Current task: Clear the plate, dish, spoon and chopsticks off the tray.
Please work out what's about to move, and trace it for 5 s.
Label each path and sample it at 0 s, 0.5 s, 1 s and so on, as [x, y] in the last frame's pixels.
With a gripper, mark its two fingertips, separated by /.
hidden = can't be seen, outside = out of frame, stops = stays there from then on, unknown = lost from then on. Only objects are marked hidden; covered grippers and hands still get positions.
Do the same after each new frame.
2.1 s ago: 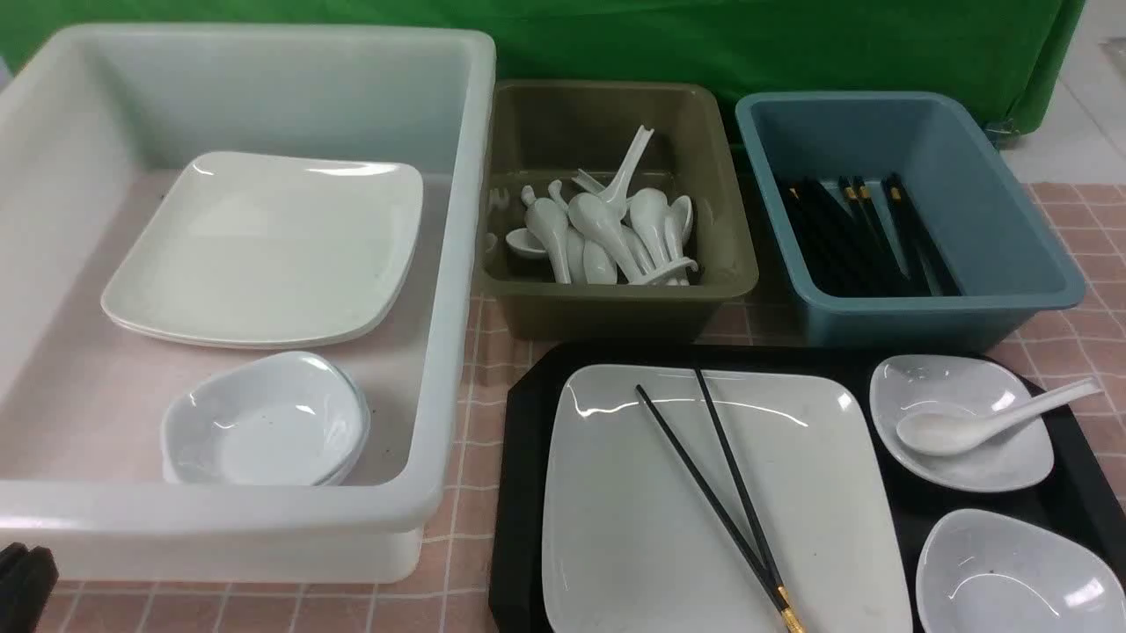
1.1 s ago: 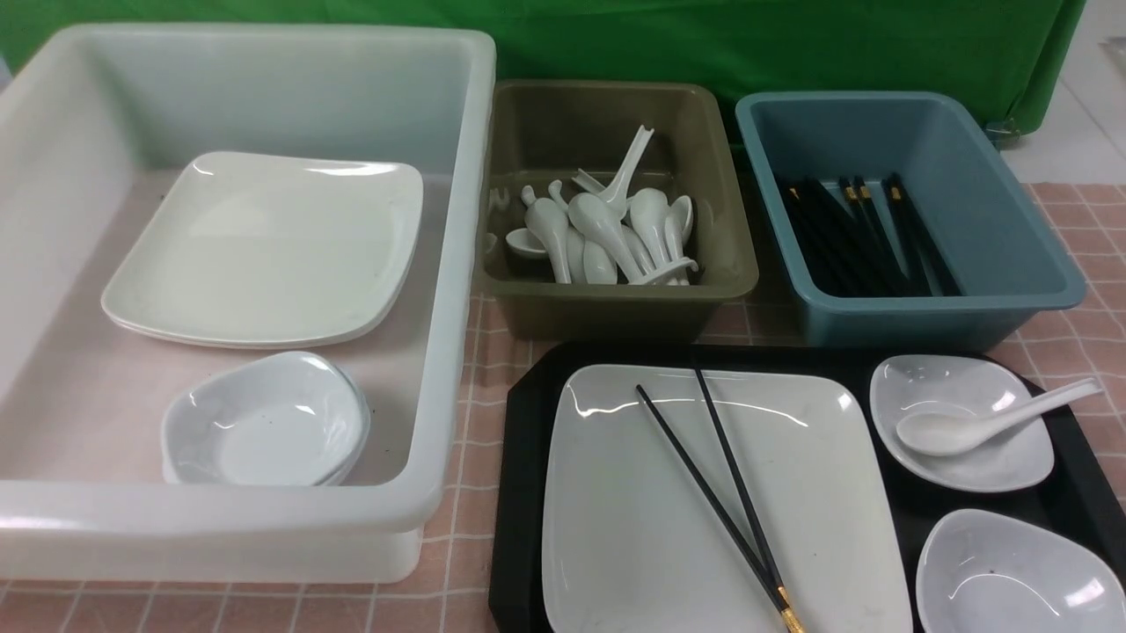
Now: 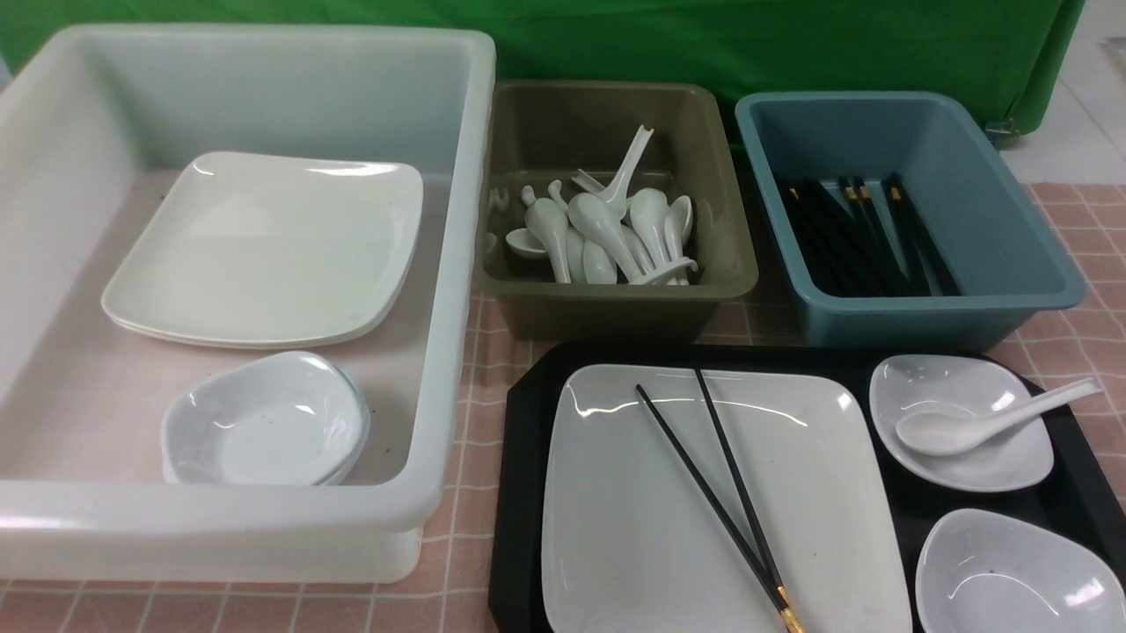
white soup spoon: [985, 422] [985, 422] [985, 422] [986, 418] [988, 418] [999, 424] [998, 422] [887, 367] [695, 185] [563, 273] [563, 273]
robot's left gripper: outside [247, 390]/[248, 390] [494, 557]/[494, 557] [497, 534]/[499, 535] [499, 513]/[501, 514] [497, 511]/[499, 512] [528, 456]/[530, 457] [579, 302]/[581, 303] [428, 252]/[430, 253] [456, 326]/[457, 327] [684, 470]/[686, 471]
robot's right gripper: outside outside [958, 439]/[1008, 415] [956, 452]/[999, 406] [935, 459]/[970, 410] [951, 434]/[954, 428] [967, 439]/[971, 433] [827, 331]/[832, 328] [652, 115]/[658, 115] [637, 122]/[674, 128] [1005, 201]/[1010, 199]

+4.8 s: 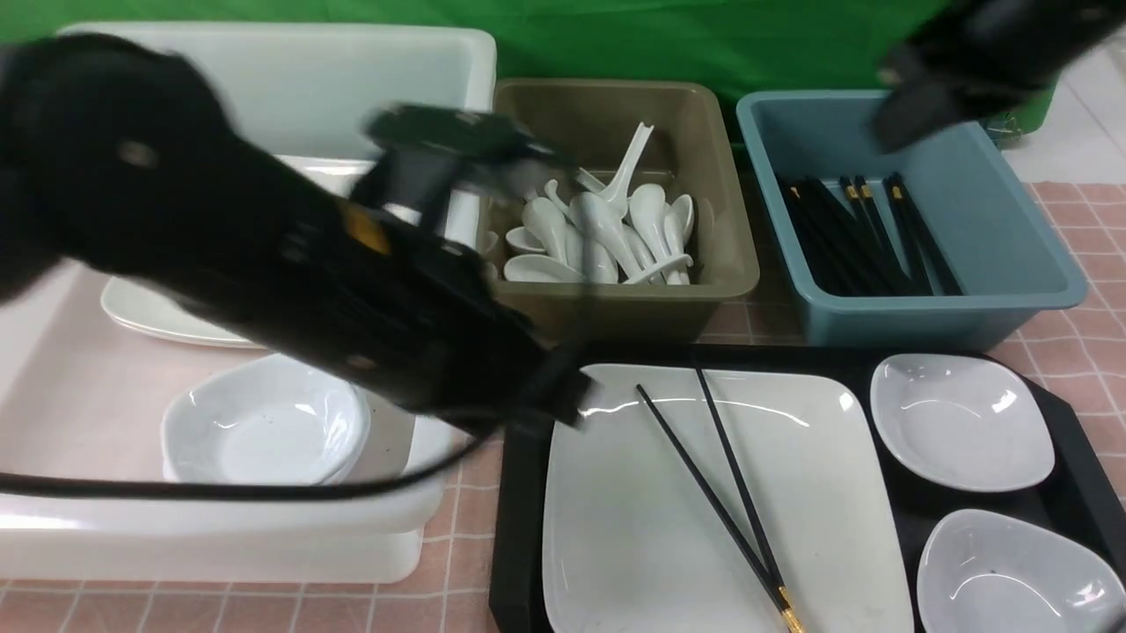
pair of black chopsticks: [732, 505] [732, 505] [732, 505] [755, 506] [814, 518] [861, 368] [893, 277] [865, 224] [850, 222] [854, 229] [862, 234]
robot's left gripper: [546, 402]/[547, 402] [776, 551]/[818, 565] [748, 586]/[848, 608] [760, 589]/[781, 596] [742, 604]/[747, 606] [842, 470]/[848, 472] [889, 366]/[894, 365] [937, 268]/[941, 264] [921, 261]/[923, 256] [900, 266]/[918, 235] [812, 210]/[833, 185]
robot's right gripper: [882, 137]/[885, 136] [1093, 347]/[1099, 345] outside outside outside outside outside outside outside outside outside

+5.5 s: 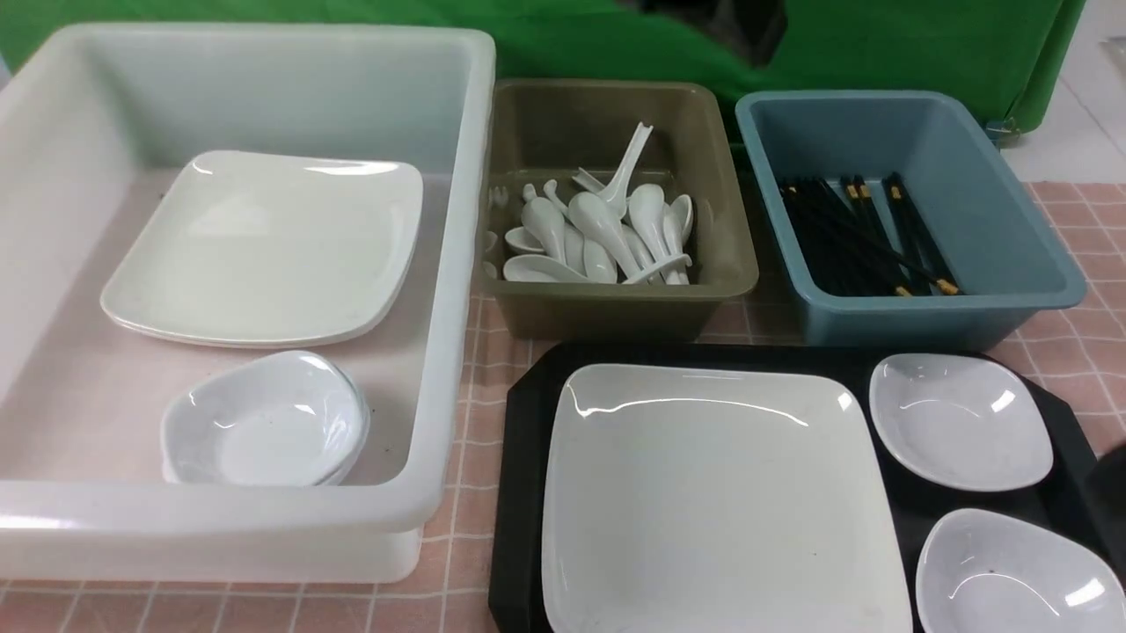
small white dish: [1020, 587] [1020, 587] [1020, 587] [859, 413] [698, 239] [281, 295] [272, 361] [264, 413] stops
small white dish: [962, 422] [962, 422] [962, 422] [962, 422] [962, 422] [962, 422] [962, 422] [962, 422] [962, 422] [974, 424] [952, 360]
robot's left gripper: [759, 37]/[759, 37] [611, 464]/[612, 465] [616, 549]/[617, 551] [621, 533]/[622, 535] [379, 225]/[381, 226] outside outside [205, 205]/[207, 205] [621, 417]/[622, 418] [624, 411]/[625, 412] [655, 323]/[657, 324]
robot's right gripper: [1112, 479]/outside outside/[1015, 629] outside/[999, 623] outside/[1002, 631] [860, 262]/[868, 255] [264, 305]/[273, 296] [219, 403]/[252, 368] [542, 198]/[548, 190] [927, 477]/[970, 443] [916, 504]/[963, 459] [977, 438]/[986, 431]

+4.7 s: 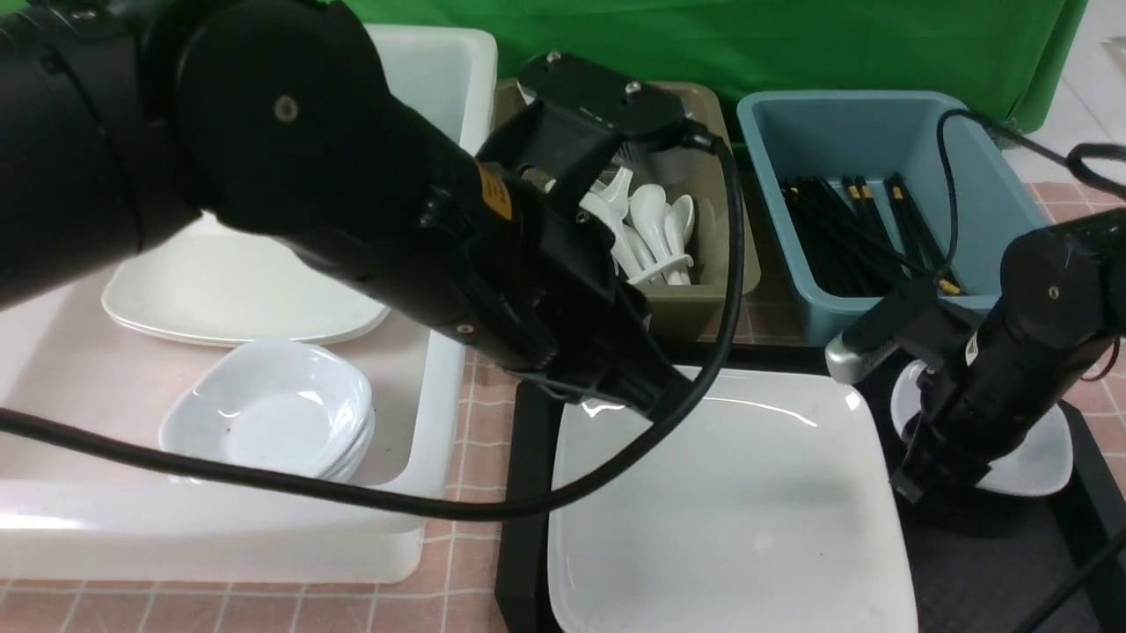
small white dish: [982, 426] [932, 316] [397, 290] [272, 375] [263, 406] stops
large white square plate: [728, 506] [730, 505] [730, 505] [730, 505] [730, 505] [730, 505] [730, 505] [727, 506] [762, 493] [686, 410] [490, 277]
robot's left gripper: [645, 368]/[646, 369] [576, 247]/[578, 248] [18, 196]/[20, 196] [35, 246]/[38, 245] [139, 236]/[141, 236] [516, 447]/[518, 448] [542, 448]/[543, 449] [542, 445]/[544, 447] [507, 436]/[508, 437] [391, 340]/[393, 340] [66, 205]/[68, 205]
robot's right gripper: [925, 485]/[947, 463] [904, 323]/[913, 317] [310, 251]/[319, 243] [229, 372]/[255, 346] [426, 291]/[447, 264] [914, 375]/[918, 374] [857, 411]/[908, 414] [816, 419]/[855, 420] [854, 392]/[870, 390] [933, 197]/[942, 195] outside

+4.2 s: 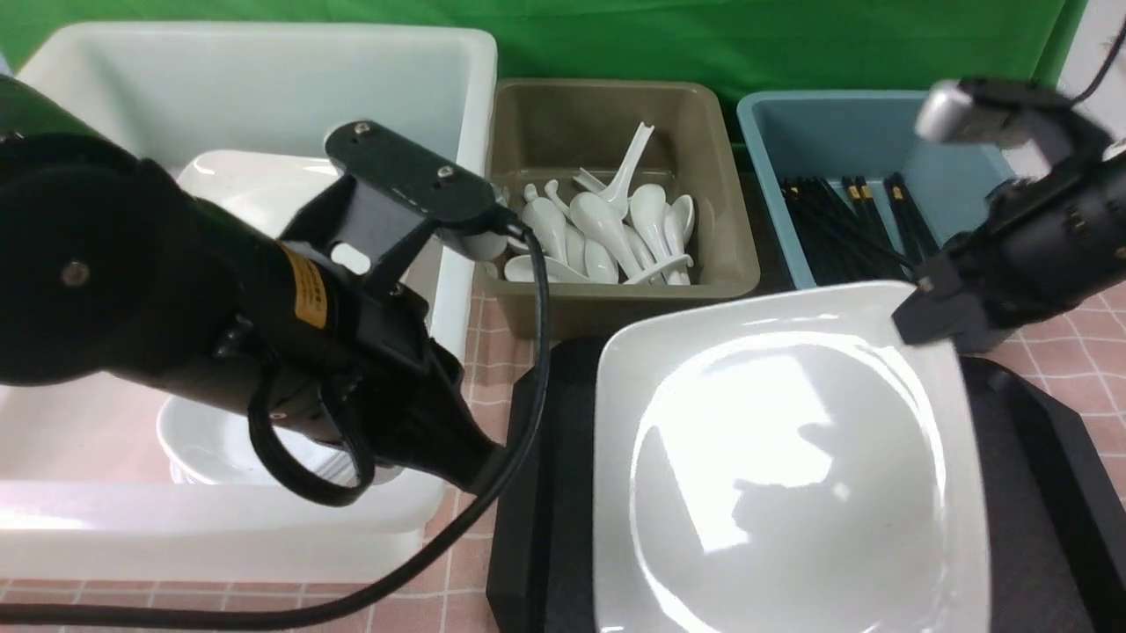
large white square plate: [790, 482] [594, 348] [399, 214] [262, 127] [290, 170] [279, 206] [263, 239] [268, 234] [270, 233] [262, 239] [259, 241]
robot's left gripper: [458, 415]/[459, 416] [227, 242]/[229, 243] outside/[2, 168] [11, 165]/[13, 164] [24, 159]/[27, 158] [25, 158]/[28, 157] [79, 264]/[81, 264] [139, 387]/[142, 387] [122, 295]/[124, 294] [196, 195]/[198, 195] [139, 82]/[142, 83]
robot's right gripper: [901, 324]/[909, 323] outside outside [389, 18]/[399, 17] [391, 56]/[403, 53] [382, 53]/[409, 47] [618, 1]/outside outside outside outside outside

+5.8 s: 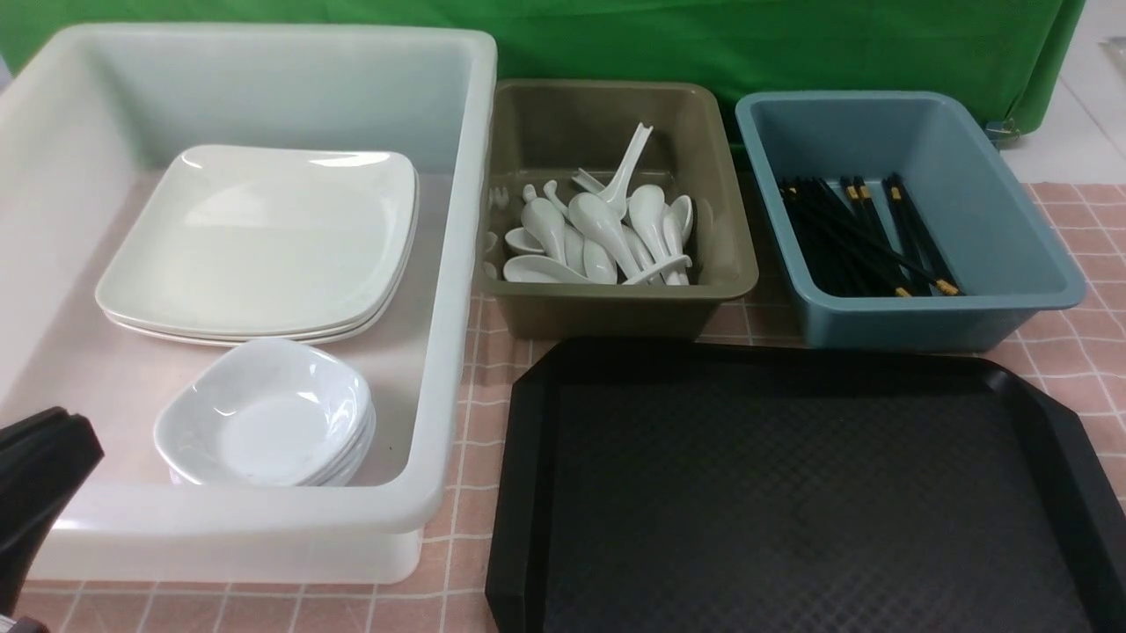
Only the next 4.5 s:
robot's left gripper: [77, 431]/[80, 432] [76, 430]/[79, 431] outside/[3, 448] [17, 555]/[21, 556] stops

